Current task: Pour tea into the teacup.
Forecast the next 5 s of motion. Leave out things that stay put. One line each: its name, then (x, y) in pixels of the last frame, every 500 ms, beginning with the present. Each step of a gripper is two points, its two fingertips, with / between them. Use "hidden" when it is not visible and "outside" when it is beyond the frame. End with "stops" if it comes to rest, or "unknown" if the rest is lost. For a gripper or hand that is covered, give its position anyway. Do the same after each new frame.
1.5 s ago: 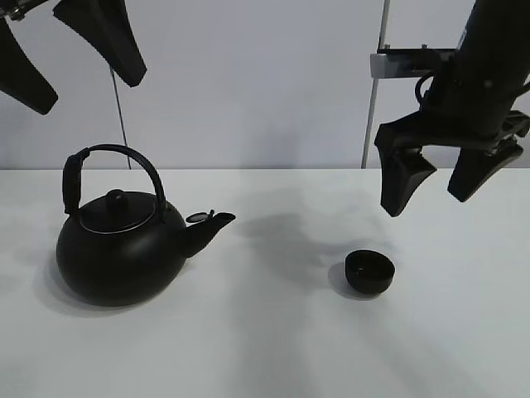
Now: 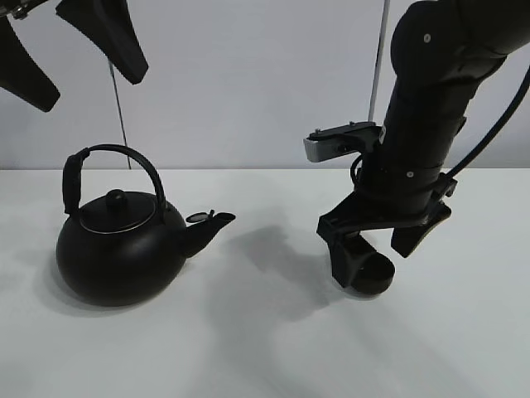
small black teacup: (369, 272) (354, 253) (339, 234) (322, 223) (297, 244) (277, 261) stops
right gripper: (344, 285)/(402, 255) (332, 267)/(381, 242) (320, 249)/(359, 229) (306, 238)/(336, 223) (283, 261)/(310, 245) (265, 279)/(289, 263) (262, 282)/(290, 262) (251, 286)/(309, 249) (286, 172)/(362, 162) (322, 111)/(406, 123) (335, 94)/(423, 114)

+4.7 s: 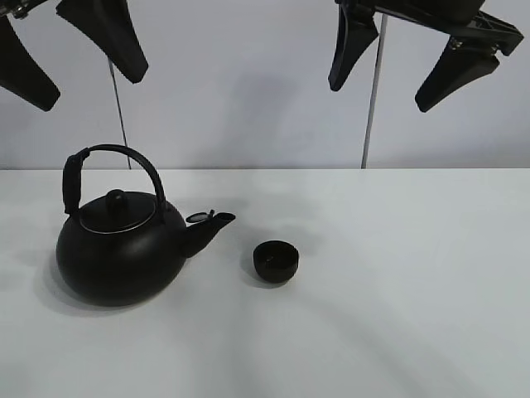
left gripper: (51, 105)/(139, 78) (52, 104)/(140, 77) (52, 102)/(139, 77) (20, 43)/(102, 35) (15, 133)/(65, 120) (41, 184)/(73, 164) (64, 202)/(89, 179) (74, 211)/(100, 186) (84, 219)/(112, 194) (86, 215)/(112, 189) (80, 227)/(106, 199)
right gripper: (335, 90)/(422, 109) (334, 93)/(422, 113) (333, 91)/(420, 111) (328, 78)/(412, 100) (320, 54)/(401, 78) (318, 47)/(398, 72) stops

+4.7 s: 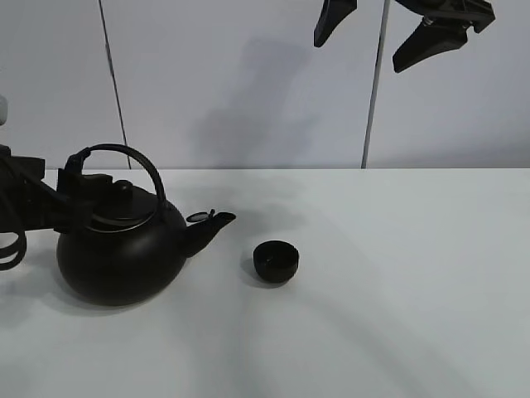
black teapot: (128, 238) (128, 238) (128, 238) (128, 238) (128, 238) (128, 238) (128, 238) (128, 238) (125, 237) (133, 232) (168, 214)
left gripper: (86, 214)/(110, 187) (76, 236)/(103, 207) (74, 237)/(100, 207) (82, 208)/(108, 179) (88, 193)/(114, 164) (93, 195)/(115, 166) (98, 200)/(112, 170) (103, 203)/(108, 173) (102, 203)/(102, 172) (112, 197)/(109, 165) (148, 179)/(151, 144)

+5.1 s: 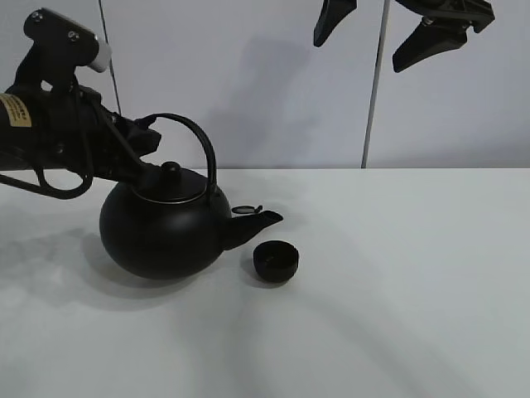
black teapot: (173, 211) (176, 207) (180, 202) (183, 199) (186, 199) (187, 196) (189, 196) (190, 200) (189, 202) (188, 202) (191, 188)
left gripper: (154, 177)/(158, 141) (159, 175)/(164, 136) (164, 173)/(170, 132) (169, 173)/(177, 129) (173, 173)/(182, 129) (175, 171)/(185, 126) (176, 171)/(188, 126) (178, 177)/(192, 131) (177, 181)/(193, 133) (176, 182)/(193, 133) (181, 161)/(185, 121)

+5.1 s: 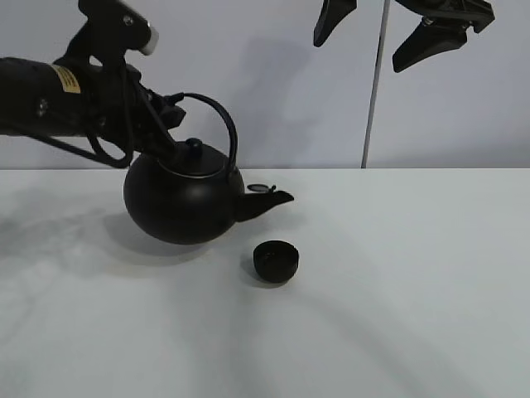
black teapot: (192, 184) (164, 163) (128, 189) (106, 214) (102, 236) (99, 245) (95, 252) (93, 257) stops
left gripper: (182, 155)/(183, 117) (157, 128)/(135, 98) (114, 155)/(88, 125) (88, 182)/(61, 151) (81, 202)/(58, 172) (76, 211)/(61, 176) (70, 218)/(65, 176) (58, 214)/(66, 171) (31, 186)/(58, 154) (4, 156)/(52, 135) (9, 74)/(77, 67)

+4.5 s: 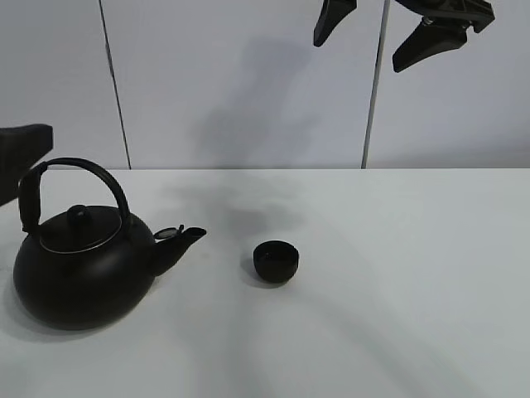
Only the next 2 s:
left gripper: (4, 159)/(51, 138) (9, 77)/(76, 70) (24, 42)/(106, 41) (55, 78)/(143, 70) (61, 85)/(151, 75)
right gripper: (317, 46)/(397, 70) (317, 46)/(397, 70) (316, 46)/(396, 72) (314, 46)/(393, 74) (307, 60)/(390, 95)

